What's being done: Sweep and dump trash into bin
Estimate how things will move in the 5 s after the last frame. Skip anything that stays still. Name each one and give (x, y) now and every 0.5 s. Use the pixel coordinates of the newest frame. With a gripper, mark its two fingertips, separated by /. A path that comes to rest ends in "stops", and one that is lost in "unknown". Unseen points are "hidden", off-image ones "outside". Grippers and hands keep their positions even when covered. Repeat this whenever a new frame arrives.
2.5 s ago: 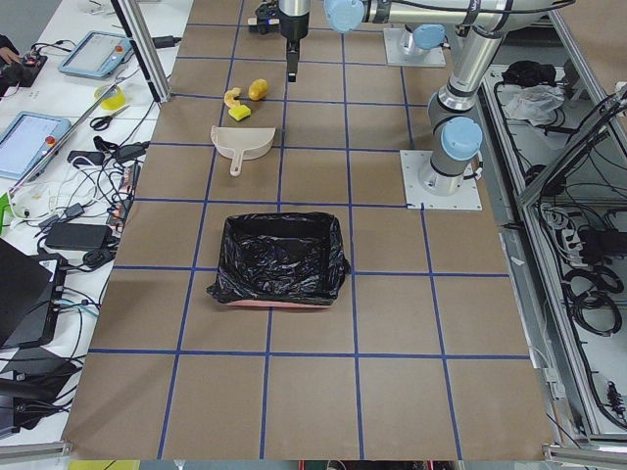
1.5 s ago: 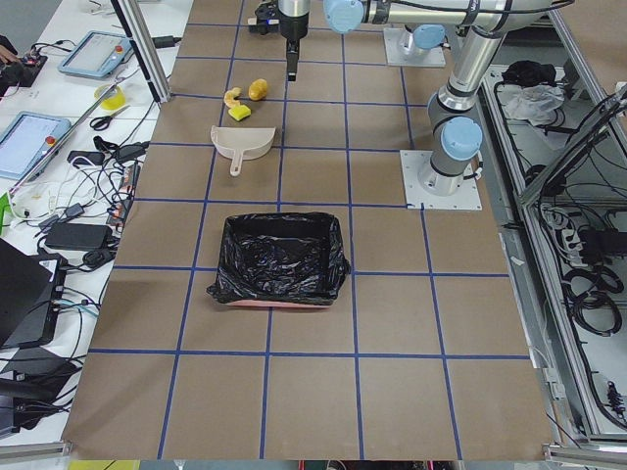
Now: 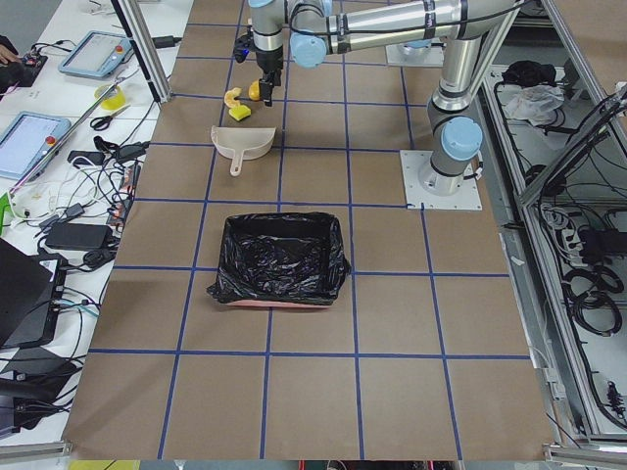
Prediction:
robot's left gripper: (256, 115)/(268, 98) (235, 135)/(258, 125) (226, 147)/(253, 146) (226, 155)/(252, 157) (225, 160)/(251, 162) (229, 164)/(248, 164) (234, 164)/(243, 164) stops
robot's right gripper: outside outside (299, 4)/outside (295, 12)/(292, 2) (297, 19)/(294, 8) (297, 22)/(294, 12) (297, 24)/(294, 15) (297, 24)/(294, 16) (297, 24)/(294, 17) (296, 23)/(295, 19) (294, 20)/(293, 17)

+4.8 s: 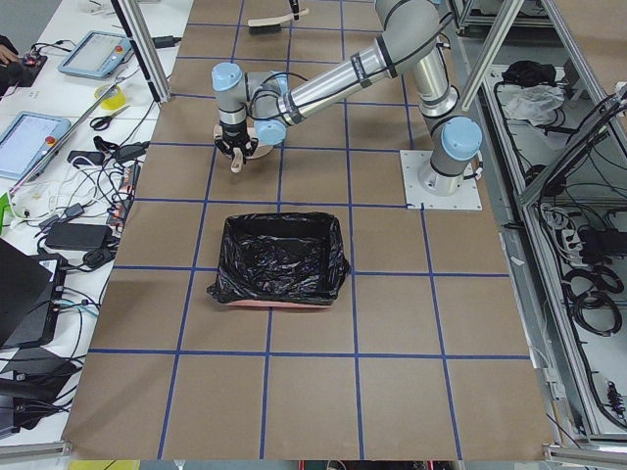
beige hand brush with black bristles: (271, 23) (266, 21) (263, 35) (260, 49) (261, 59) (262, 70) (260, 77) (259, 85) (260, 98) (262, 111) (266, 120)
robot's right gripper: (295, 21)/(294, 18) (289, 23)/(289, 20) (285, 38)/(285, 35) (286, 56)/(287, 52) (285, 65)/(286, 61) (283, 73)/(284, 69) (280, 81)/(281, 78) (279, 94)/(280, 90) (278, 106)/(280, 102) (282, 117)/(284, 113) (285, 130)/(287, 126)

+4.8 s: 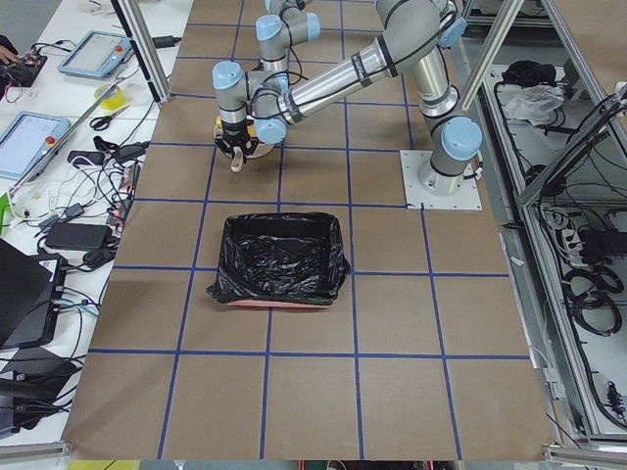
beige hand brush with black bristles: (265, 118) (268, 123) (265, 110) (261, 94) (252, 96) (243, 97) (241, 102) (248, 112) (259, 121) (253, 100) (245, 67)
robot's right gripper: (284, 125)/(286, 122) (287, 132)/(289, 128) (285, 120)/(287, 116) (279, 107)/(281, 103) (269, 92)/(270, 88) (267, 98)/(268, 93) (268, 104)/(269, 99) (275, 113)/(275, 109) (282, 121)/(282, 117) (280, 116)/(281, 111) (271, 83)/(271, 79)

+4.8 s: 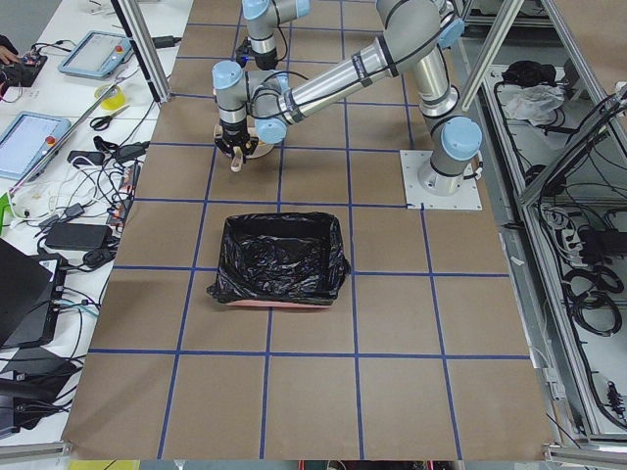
beige dustpan: (244, 142) (246, 138) (254, 149) (264, 172) (272, 207) (279, 241) (277, 245) (274, 241) (270, 237) (266, 205) (261, 168)
beige hand brush with black bristles: (247, 81) (242, 44) (244, 21) (251, 11) (255, 14) (260, 18) stops
yellow sponge piece: (243, 144) hidden hidden hidden hidden (273, 246) (270, 254) (265, 264) (261, 274) stops
orange-yellow bread roll: (259, 136) (263, 133) (273, 142) (285, 162) (290, 188) (296, 214) (298, 236) (300, 258) (301, 279) (302, 284) (302, 284)
robot's left gripper: (235, 162)/(244, 162) (235, 156)/(245, 157) (244, 169)/(254, 169) (256, 206)/(268, 207) (266, 241)/(280, 242) (267, 264)/(282, 264) (267, 279)/(282, 278) (263, 270)/(279, 269) (246, 251)/(261, 252) (225, 210)/(237, 214) (229, 180)/(239, 183)
robot's right gripper: (274, 101)/(275, 96) (268, 52)/(268, 48) (273, 16)/(273, 12) (278, 13)/(278, 10) (283, 18)/(283, 15) (284, 21)/(284, 18) (285, 23)/(285, 20) (285, 24)/(285, 21) (284, 24)/(285, 19) (282, 16)/(282, 4) outside

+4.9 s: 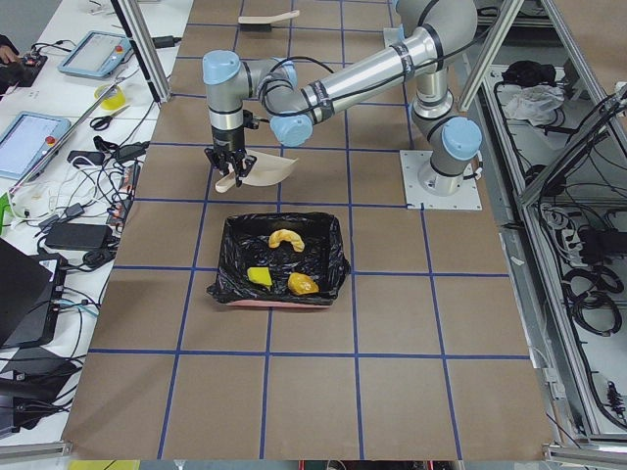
beige dustpan: (262, 169) (256, 160) (250, 151) (244, 141) stops
robot's left gripper: (228, 183)/(238, 186) (234, 163)/(243, 164) (237, 161)/(245, 161) (235, 161)/(244, 161) (233, 162)/(242, 162) (232, 163)/(241, 164) (231, 164)/(243, 164) (228, 154)/(252, 151) (248, 133)/(273, 123) (282, 122)/(301, 106) (304, 109)/(307, 89)

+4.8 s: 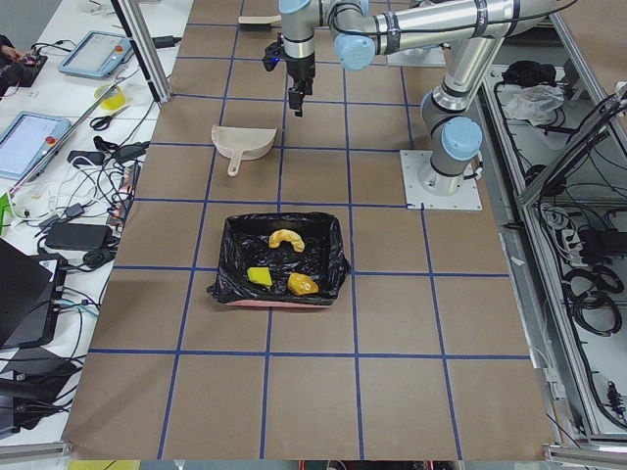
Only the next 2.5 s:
robot's left gripper: (297, 117)/(308, 98) (306, 93)/(304, 73) (304, 78)/(302, 59) (293, 76)/(295, 57) stops

